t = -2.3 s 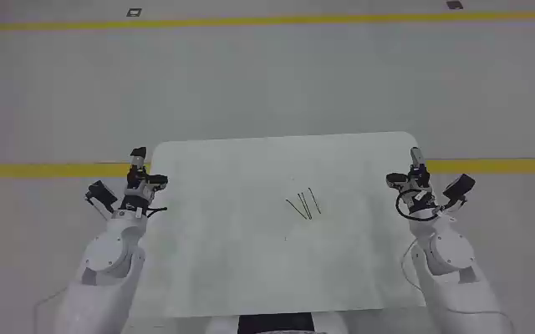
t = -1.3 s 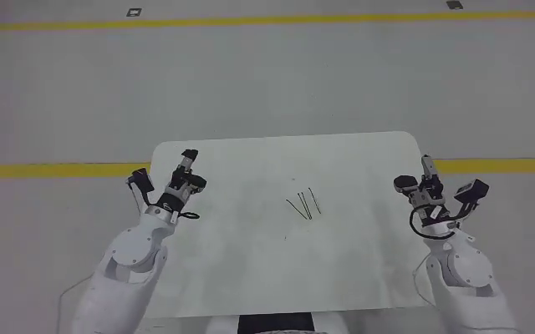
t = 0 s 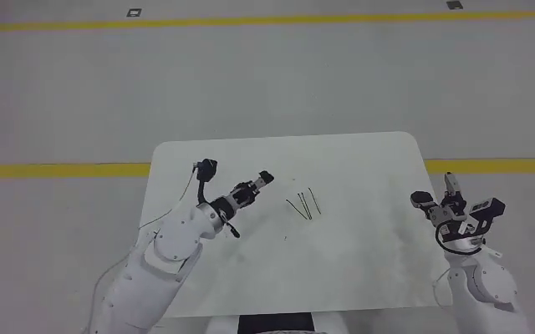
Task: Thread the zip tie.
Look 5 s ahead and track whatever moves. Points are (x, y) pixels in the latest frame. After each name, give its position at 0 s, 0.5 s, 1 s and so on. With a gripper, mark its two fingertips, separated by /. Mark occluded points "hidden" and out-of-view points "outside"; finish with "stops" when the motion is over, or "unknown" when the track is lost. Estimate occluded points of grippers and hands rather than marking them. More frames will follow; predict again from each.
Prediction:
left gripper: (270, 175)/(254, 194) (305, 191)/(288, 203) (336, 205)/(319, 211) (346, 207)/(329, 212) (344, 204)/(328, 209) (342, 202)/(327, 206) (339, 197)/(324, 203) (337, 198)/(322, 204) (332, 198)/(318, 205) (325, 201)/(311, 206) (317, 203)/(304, 207)

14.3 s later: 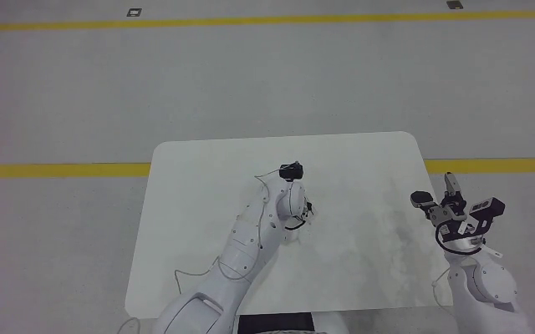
black zip tie: hidden hidden hidden (306, 200) (316, 200) (322, 210) (324, 214) (333, 223) (338, 229) stops
left gripper: (311, 207)/(308, 208) (311, 205)/(308, 206) (310, 203)/(308, 204) (310, 200)/(308, 202) (318, 200)/(315, 204) (324, 210)/(320, 215) (326, 214)/(323, 218) (335, 224)/(332, 228) (341, 230)/(338, 234) stops
right gripper: (448, 174)/(413, 197) (448, 174)/(413, 197) (448, 174)/(413, 197) (448, 174)/(413, 197) (448, 174)/(413, 197) (431, 176)/(398, 200) (400, 191)/(377, 211) (380, 197)/(361, 212) (359, 201)/(347, 212) (351, 203)/(343, 213) (346, 207)/(342, 214)

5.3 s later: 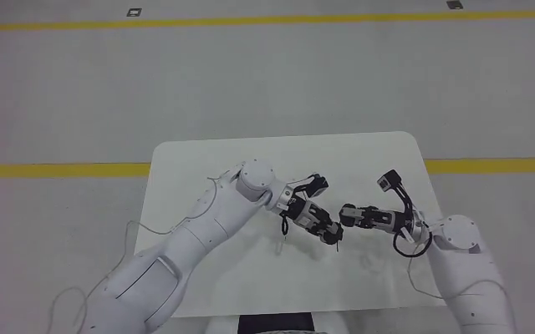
black zip tie: (339, 234) (339, 235) (339, 228) (339, 221) (340, 213) (340, 202) (339, 194) (335, 190) (330, 191) stops
left gripper: (341, 234)/(338, 238) (341, 235)/(338, 240) (345, 226)/(333, 235) (349, 216)/(329, 229) (349, 204)/(326, 222) (341, 188)/(325, 212) (334, 176)/(324, 205) (337, 177)/(327, 204) (339, 180)/(334, 197) (339, 184)/(335, 197) (338, 184)/(335, 197)
right gripper: (342, 210)/(341, 215) (339, 215)/(339, 218) (341, 211)/(341, 214) (344, 207)/(344, 210) (347, 201)/(346, 204) (350, 191)/(349, 195) (350, 185)/(349, 189) (347, 181)/(346, 186) (343, 185)/(342, 189) stops

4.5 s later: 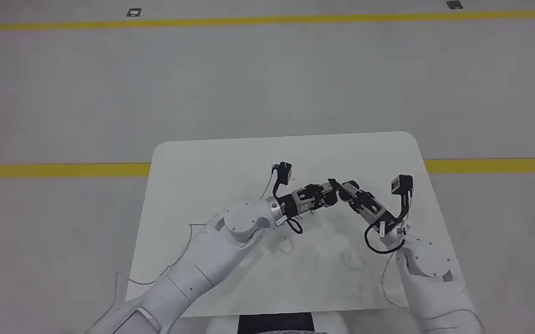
black zip tie: (330, 192) (329, 192) (329, 193) (328, 193) (326, 193) (325, 194) (318, 192) (300, 187) (282, 182) (256, 185) (248, 186)
left gripper: (339, 184)/(335, 197) (338, 184)/(335, 197) (338, 185)/(335, 198) (338, 185)/(335, 198) (336, 189)/(335, 196) (334, 190)/(334, 195) (327, 188)/(327, 192) (309, 182)/(310, 186) (291, 176)/(292, 179) (264, 179)/(265, 183) (255, 180)/(257, 184)
right gripper: (344, 185)/(343, 189) (342, 185)/(342, 189) (341, 186)/(341, 190) (340, 186)/(339, 190) (338, 187)/(338, 191) (337, 187)/(338, 192) (339, 188)/(340, 194) (347, 189)/(345, 200) (355, 191)/(350, 205) (340, 195)/(340, 209) (312, 203)/(324, 209)

